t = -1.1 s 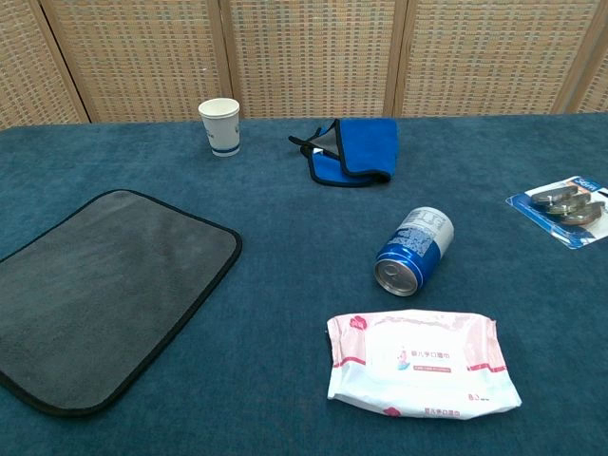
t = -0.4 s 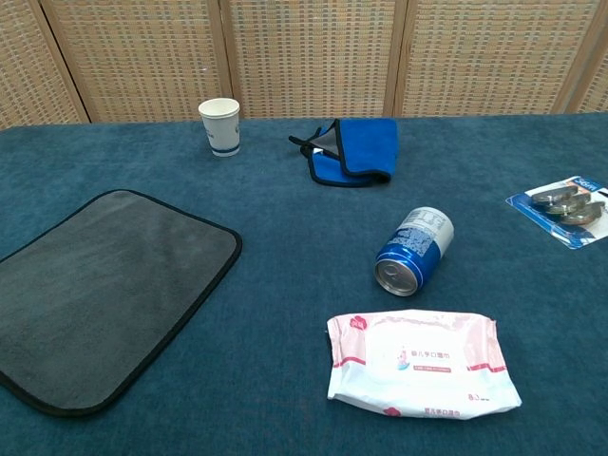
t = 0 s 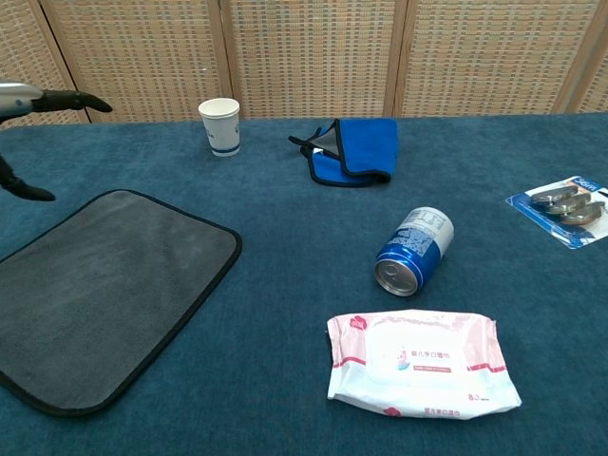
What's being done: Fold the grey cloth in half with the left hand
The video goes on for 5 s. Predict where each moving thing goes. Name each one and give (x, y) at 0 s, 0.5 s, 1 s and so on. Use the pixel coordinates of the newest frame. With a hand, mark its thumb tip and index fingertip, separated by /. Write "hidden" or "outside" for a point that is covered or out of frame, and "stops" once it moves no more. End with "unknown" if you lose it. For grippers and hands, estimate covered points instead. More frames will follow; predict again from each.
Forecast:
grey and green cloth: (91, 294) (91, 294) (91, 294) (91, 294) (91, 294) (91, 294) (89, 291) (89, 291) (87, 291) (81, 299) (68, 310)
left robot hand: (52, 198)/(110, 109) (128, 197)/(173, 150) (147, 224)/(181, 191) (157, 223)/(182, 200) (160, 221)/(181, 204) (161, 225)/(177, 210) (153, 222)/(153, 213) (151, 218)/(151, 211) (136, 220)/(135, 214) (93, 247)/(91, 239) (46, 284)/(45, 276)

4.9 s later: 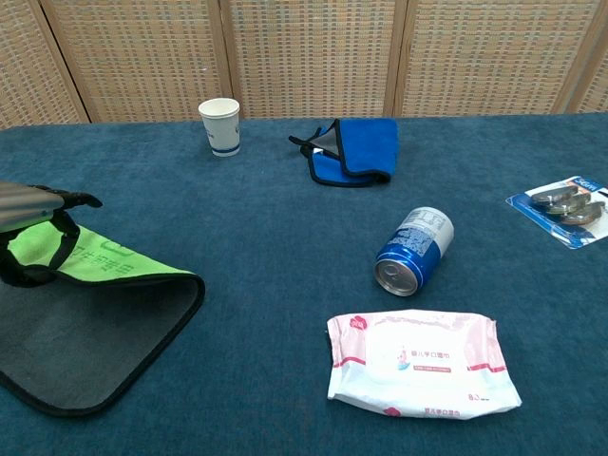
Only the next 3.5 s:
grey and green cloth: (69, 309) (63, 317) (60, 320) (57, 323) stops
left robot hand: (52, 277)/(50, 270) (22, 311)/(23, 302) (6, 335)/(7, 327) (0, 350)/(0, 341) (0, 350)/(2, 340) (0, 356)/(37, 321) (0, 313)/(22, 243) outside

